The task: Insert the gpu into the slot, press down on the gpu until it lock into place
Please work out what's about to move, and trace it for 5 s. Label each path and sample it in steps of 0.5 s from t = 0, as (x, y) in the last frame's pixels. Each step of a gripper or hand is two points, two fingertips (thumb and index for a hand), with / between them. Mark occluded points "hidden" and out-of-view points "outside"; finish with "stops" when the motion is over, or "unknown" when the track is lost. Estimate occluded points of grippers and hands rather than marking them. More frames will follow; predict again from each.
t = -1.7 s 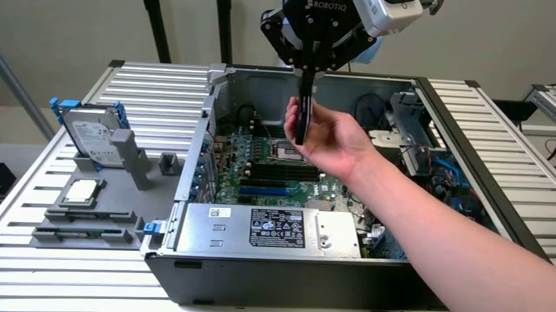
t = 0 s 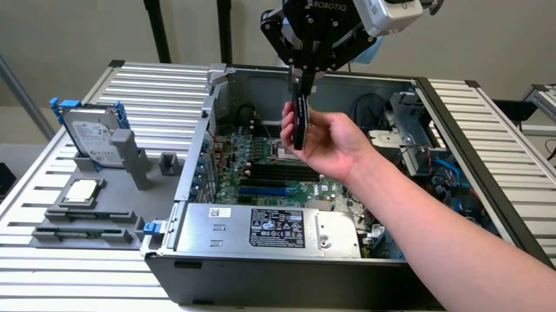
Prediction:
human hand: (308, 107)/(288, 103) (308, 107)/(288, 102) (309, 108)/(288, 100) (309, 108)/(288, 97) (311, 109)/(290, 97) (311, 109)/(290, 97) (311, 110)/(290, 97) (311, 110)/(290, 98) (343, 108)/(324, 95) (375, 106)/(359, 93) outside
gripper: (303, 89)/(303, 89) (306, 89)/(300, 88) (312, 89)/(293, 88) (314, 89)/(291, 87) (309, 89)/(296, 88) stops

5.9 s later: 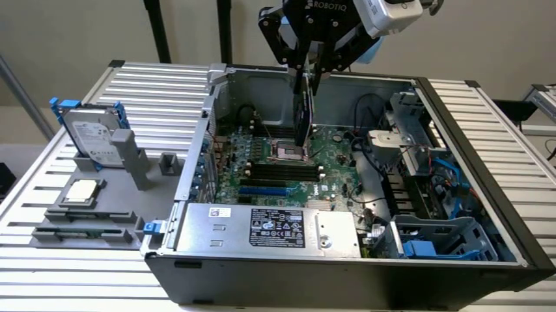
gripper: (309, 89)/(297, 88) (309, 89)/(297, 88) (309, 89)/(297, 88) (308, 90)/(296, 89) (307, 91)/(295, 91) (306, 92)/(295, 92) (305, 93)/(294, 94) (304, 94)/(293, 96) (303, 95)/(293, 98) stops

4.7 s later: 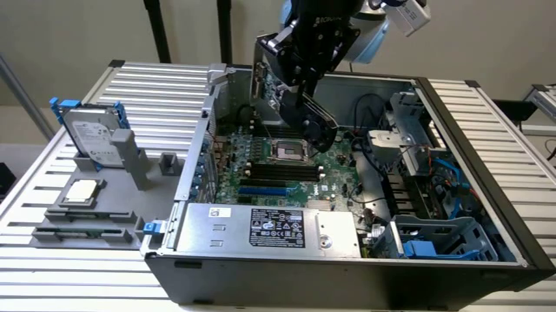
graphics card: (297, 107) (296, 107) (294, 107) (293, 107) (291, 107) (290, 107) (289, 108) (288, 110) (286, 112) (285, 115) (284, 119)
gripper: (302, 97)/(293, 101) (301, 98)/(293, 102) (301, 97)/(293, 102) (300, 97)/(293, 103) (299, 98)/(294, 104) (299, 99)/(294, 105) (298, 100)/(294, 106) (297, 101)/(294, 108) (296, 103)/(294, 110) (294, 105)/(294, 113) (293, 108)/(294, 116)

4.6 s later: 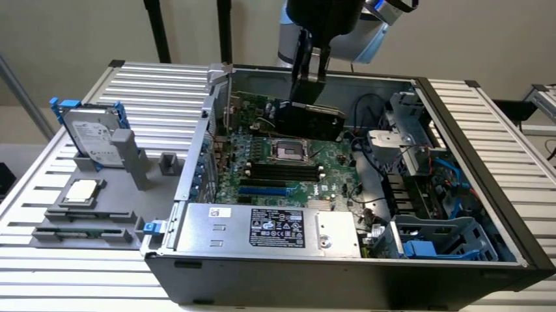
graphics card: (285, 116) (283, 120) (281, 124) (278, 130) (275, 135) (273, 139) (271, 142) (270, 146) (269, 150) (268, 153) (267, 157)
gripper: (294, 106)/(294, 113) (293, 109)/(293, 116) (290, 113)/(290, 121) (288, 119)/(288, 127) (286, 124)/(287, 132) (280, 128)/(280, 136) (278, 131)/(278, 139) (276, 135)/(276, 143) (276, 139)/(276, 147) (276, 142)/(276, 150) (275, 146)/(275, 154)

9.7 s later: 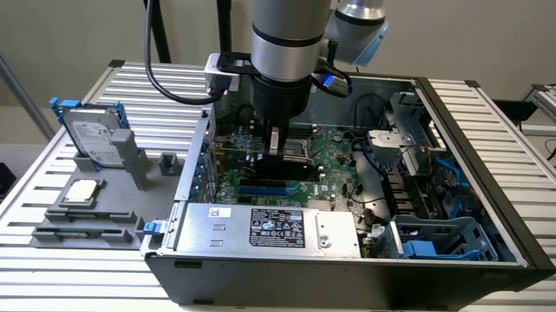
graphics card: (261, 165) (261, 166) (261, 166) (260, 167) (260, 169) (258, 170) (257, 172) (257, 173) (257, 175) stops
gripper: (272, 154)/(271, 162) (271, 154)/(271, 162) (271, 155)/(271, 163) (270, 156)/(270, 164) (270, 157)/(269, 165) (269, 159)/(268, 167) (268, 161)/(268, 169) (268, 163)/(267, 171) stops

